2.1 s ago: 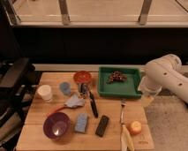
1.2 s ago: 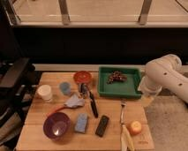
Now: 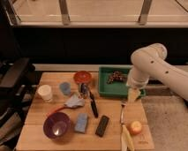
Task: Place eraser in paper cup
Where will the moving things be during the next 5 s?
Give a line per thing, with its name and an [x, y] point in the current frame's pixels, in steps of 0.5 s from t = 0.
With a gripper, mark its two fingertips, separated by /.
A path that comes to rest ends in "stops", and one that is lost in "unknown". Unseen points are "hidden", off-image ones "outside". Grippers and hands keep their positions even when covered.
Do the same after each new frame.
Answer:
black eraser: [102, 126] [102, 126] [102, 126] [102, 126] [102, 126] [102, 126] [102, 126] [102, 126] [101, 126] [101, 126] [102, 118]
robot's right gripper: [131, 102]/[128, 85] [112, 105]/[117, 92] [109, 107]/[116, 95] [108, 111]/[121, 104] [108, 114]/[122, 110] [106, 117]/[120, 114] [103, 121]/[118, 118] [101, 123]/[116, 121] [101, 124]/[109, 123] [104, 123]/[105, 123] [110, 113]/[111, 113]

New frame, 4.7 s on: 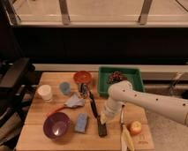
black eraser: [102, 126] [102, 113] [102, 101] [100, 92] [95, 88] [83, 83] [62, 77] [62, 77] [52, 73] [48, 72] [44, 73]
robot's right gripper: [105, 121]/[106, 121] [113, 109]/[114, 109] [111, 93]/[112, 93] [108, 90]/[109, 90] [106, 88]/[107, 88] [88, 79]/[89, 79] [68, 73]/[69, 72] [68, 73]/[69, 72] [59, 70]/[60, 69] [53, 69]/[54, 68] [52, 69]/[53, 68]

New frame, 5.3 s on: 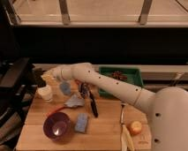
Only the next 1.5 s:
black eraser: [40, 78] [39, 80] [40, 82] [43, 86]
robot's right gripper: [46, 75]/[47, 74] [44, 79]/[47, 76] [41, 84]/[52, 74] [41, 87]/[54, 75]

